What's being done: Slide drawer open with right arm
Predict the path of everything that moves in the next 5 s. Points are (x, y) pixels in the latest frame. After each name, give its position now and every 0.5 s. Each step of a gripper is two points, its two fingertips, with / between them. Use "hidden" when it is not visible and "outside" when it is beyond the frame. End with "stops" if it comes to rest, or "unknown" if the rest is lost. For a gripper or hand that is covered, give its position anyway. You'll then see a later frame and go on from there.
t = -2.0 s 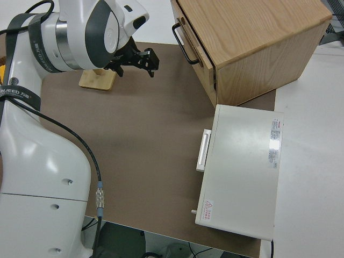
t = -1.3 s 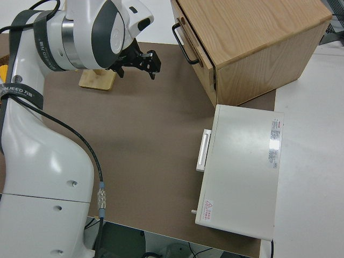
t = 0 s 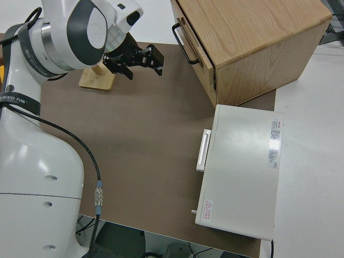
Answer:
robot's right gripper: (161, 74)/(134, 77) (161, 68)/(139, 79) (158, 65)/(143, 81) (163, 56)/(157, 76) (163, 44)/(162, 64) (175, 42)/(176, 60) (180, 40)/(183, 58) (180, 33)/(184, 51) (186, 32)/(189, 49) (188, 38)/(189, 41) (188, 38)/(188, 41)

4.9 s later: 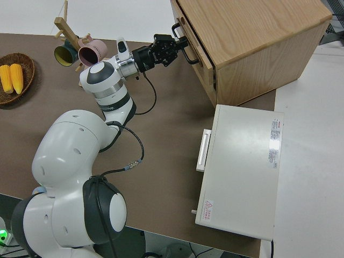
wooden drawer with black handle: (230, 32) (221, 35) (202, 42) (188, 48) (178, 52) (167, 56) (166, 57) stops
small green box: hidden (200, 54) (183, 61) (169, 66) (158, 71) (147, 76) (146, 77) stops
robot's right gripper: (188, 38)/(188, 41) (178, 41)/(179, 45) (157, 51)/(158, 54) (141, 58)/(142, 61) (127, 63)/(128, 66) (119, 67)/(120, 71) (116, 67)/(119, 72) (102, 57)/(114, 74) (101, 58)/(112, 74) (102, 68)/(110, 80) (96, 71)/(99, 81)

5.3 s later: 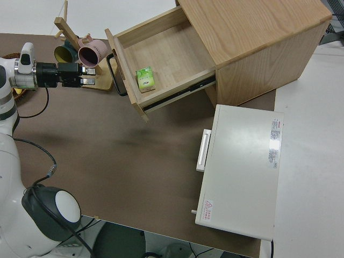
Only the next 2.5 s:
robot's right gripper: (97, 73)/(96, 81) (106, 70)/(96, 76) (112, 72)/(95, 74) (126, 74)/(102, 71) (142, 73)/(115, 67) (149, 75)/(121, 68)

